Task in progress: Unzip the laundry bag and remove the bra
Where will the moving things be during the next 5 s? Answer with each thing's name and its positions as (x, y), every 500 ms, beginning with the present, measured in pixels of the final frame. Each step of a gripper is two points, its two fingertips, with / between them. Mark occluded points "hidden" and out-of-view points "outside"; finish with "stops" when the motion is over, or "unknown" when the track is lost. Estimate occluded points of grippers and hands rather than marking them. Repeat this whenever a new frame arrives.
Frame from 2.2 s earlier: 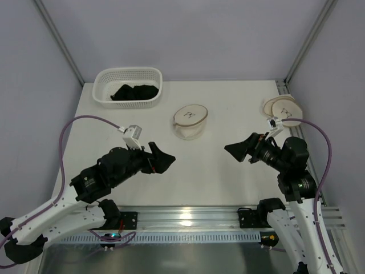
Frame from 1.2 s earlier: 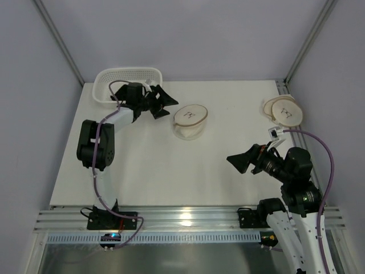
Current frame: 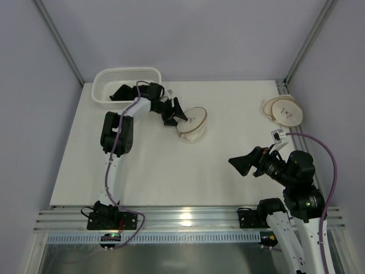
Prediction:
round white mesh laundry bag: (192, 124) (191, 127) (195, 129) (202, 134) (206, 140) (206, 147) (205, 147) (203, 148) (202, 149) (201, 151) (197, 151)
robot's left gripper: (180, 126)/(187, 120) (176, 131)/(185, 123) (177, 138)/(185, 131) (190, 135)/(190, 135) (203, 144)/(204, 144) (201, 144)/(201, 144) (201, 144)/(201, 144) (200, 146)/(200, 146) (201, 149)/(201, 149) (192, 151)/(192, 151) (194, 150)/(195, 150)
robot's right gripper: (230, 159)/(243, 156) (230, 159)/(243, 156) (230, 159)/(243, 157) (234, 159)/(241, 158) (232, 158)/(241, 159) (217, 165)/(228, 165) (213, 160)/(221, 159) (216, 154)/(216, 154) (219, 156)/(219, 156) (215, 159)/(222, 158) (200, 168)/(208, 166)

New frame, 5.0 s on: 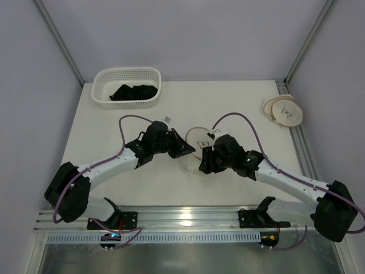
round white mesh laundry bag: (197, 151) (197, 151) (197, 149) (196, 145) (190, 141) (186, 140) (186, 141) (186, 140) (189, 138) (203, 145) (202, 147)
robot's left gripper: (194, 150)/(195, 150) (195, 149)/(195, 149) (193, 151)/(193, 151) (184, 145)/(184, 145) (173, 142)/(173, 142) (175, 145)/(175, 145) (175, 145)/(175, 145) (176, 145)/(176, 145) (177, 141)/(177, 141) (177, 128)/(189, 121) (190, 170)/(201, 159)
robot's right gripper: (200, 168)/(208, 166) (205, 162)/(208, 162) (212, 160)/(212, 160) (211, 154)/(211, 154) (217, 163)/(227, 161) (200, 167)/(210, 164) (202, 162)/(212, 159) (201, 152)/(204, 151) (205, 151)/(205, 151) (206, 158)/(206, 158) (200, 160)/(200, 160)

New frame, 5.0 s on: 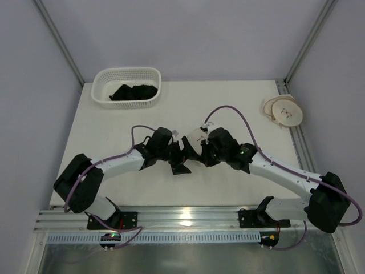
round white mesh laundry bag: (201, 147) (202, 148) (201, 149) (201, 148) (200, 144) (199, 143) (197, 149) (196, 153) (197, 150) (199, 140) (202, 140)
robot's left gripper: (191, 170)/(202, 159) (192, 161)/(201, 148) (199, 149)/(200, 147) (191, 146)/(191, 146) (192, 141)/(192, 140) (179, 130)/(191, 124) (175, 159)/(187, 149) (188, 153)/(189, 152) (185, 145)/(185, 144) (190, 133)/(190, 133) (174, 141)/(189, 133)
robot's right gripper: (200, 160)/(200, 160) (202, 159)/(202, 159) (201, 162)/(201, 162) (208, 164)/(208, 164) (223, 155)/(223, 155) (215, 152)/(215, 152) (196, 168)/(196, 168) (194, 170)/(194, 170) (201, 169)/(201, 169) (217, 153)/(217, 153) (210, 154)/(210, 154)

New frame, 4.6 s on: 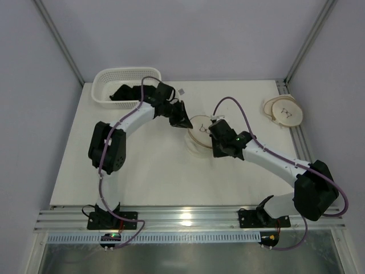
round white mesh laundry bag: (201, 136) (202, 142) (202, 145) (198, 145) (196, 143) (199, 138) (197, 142) (198, 143) (198, 144) (202, 145) (204, 146)
robot's left gripper: (192, 128)/(192, 127) (173, 146)/(187, 137) (185, 151)/(198, 141) (194, 148)/(194, 148) (186, 140)/(186, 139) (184, 133)/(197, 129) (174, 147)/(189, 138) (189, 148)/(193, 145) (191, 145)/(191, 145) (183, 151)/(196, 140) (174, 151)/(188, 141)
robot's right gripper: (217, 152)/(217, 152) (206, 157)/(206, 157) (196, 160)/(196, 160) (197, 161)/(197, 161) (207, 163)/(207, 163) (212, 156)/(212, 156) (200, 160)/(200, 160) (196, 164)/(196, 164) (203, 163)/(203, 163) (213, 162)/(214, 162) (224, 157)/(241, 156)

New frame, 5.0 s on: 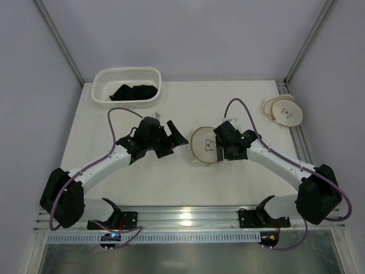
round white mesh laundry bag: (204, 146) (204, 146) (207, 147) (201, 148) (199, 151) (207, 160) (217, 166) (220, 168) (220, 169) (219, 170) (218, 165)
white bra with black straps: hidden hidden hidden hidden hidden (202, 162) (204, 163) (204, 164) (204, 165) (204, 164) (210, 159)
robot's left gripper: (173, 151)/(187, 142) (175, 144)/(188, 140) (192, 141)/(192, 141) (196, 142)/(196, 142) (193, 140)/(193, 140) (187, 154)/(187, 154) (187, 157)/(187, 157) (188, 159)/(188, 159) (188, 160)/(188, 160) (188, 160)/(188, 160) (198, 154)/(198, 154)
robot's right gripper: (223, 157)/(241, 156) (208, 148)/(224, 146) (206, 150)/(221, 148) (201, 150)/(215, 147) (201, 147)/(215, 145) (217, 149)/(233, 148) (214, 145)/(228, 143) (199, 159)/(210, 157) (197, 167)/(209, 164) (203, 164)/(203, 164) (213, 157)/(214, 157)

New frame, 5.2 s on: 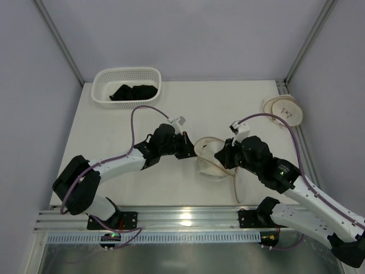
round white mesh laundry bag: (218, 163) (214, 160) (214, 162) (225, 162) (219, 155) (210, 136) (212, 140) (216, 154) (211, 157) (207, 160) (204, 160)
white bra with black straps: (212, 157) (209, 154) (208, 155) (214, 152) (205, 144) (208, 124) (214, 126) (212, 141) (209, 145) (208, 147) (202, 147)
robot's left gripper: (199, 153)/(199, 153) (192, 155)/(196, 154) (184, 159)/(194, 156) (188, 160)/(198, 157) (194, 168)/(204, 167) (193, 169)/(203, 168) (185, 163)/(197, 161) (185, 154)/(200, 157) (181, 150)/(193, 153) (188, 155)/(188, 155) (189, 153)/(189, 153)
robot's right gripper: (216, 154)/(216, 154) (210, 149)/(210, 149) (209, 148)/(209, 148) (214, 145)/(214, 145) (207, 138)/(207, 138) (216, 112)/(216, 112) (222, 119)/(222, 119) (219, 131)/(219, 131) (215, 136)/(215, 136) (216, 136)/(216, 136) (210, 138)/(210, 138)

